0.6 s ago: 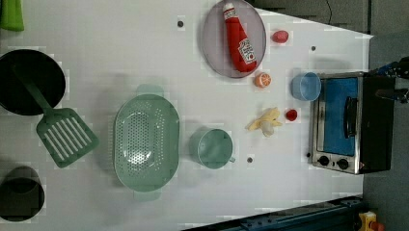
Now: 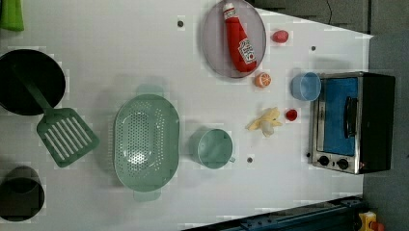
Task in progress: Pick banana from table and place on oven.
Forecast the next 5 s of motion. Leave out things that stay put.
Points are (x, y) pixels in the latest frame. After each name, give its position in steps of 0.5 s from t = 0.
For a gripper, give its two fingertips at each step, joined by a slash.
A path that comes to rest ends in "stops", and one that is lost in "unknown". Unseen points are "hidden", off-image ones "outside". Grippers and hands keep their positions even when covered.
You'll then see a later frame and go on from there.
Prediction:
peeled toy banana: (265, 122) (265, 122) (265, 122) (265, 122) (266, 121) (270, 117) (272, 115) (260, 115) stops
black robot gripper: outside outside (293, 113)/(309, 135) (273, 114)/(287, 134) (255, 123)/(268, 138) (258, 125)/(264, 131) (276, 120)/(281, 126) (334, 104)/(338, 111) (381, 100)/(385, 109) (374, 122)/(378, 128) (371, 125)/(375, 132)

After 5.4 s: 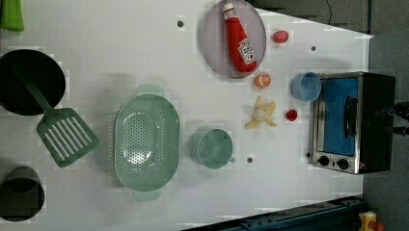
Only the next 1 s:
black robot gripper: (375, 114)/(387, 130) (379, 117)/(394, 134) (383, 96)/(403, 115)

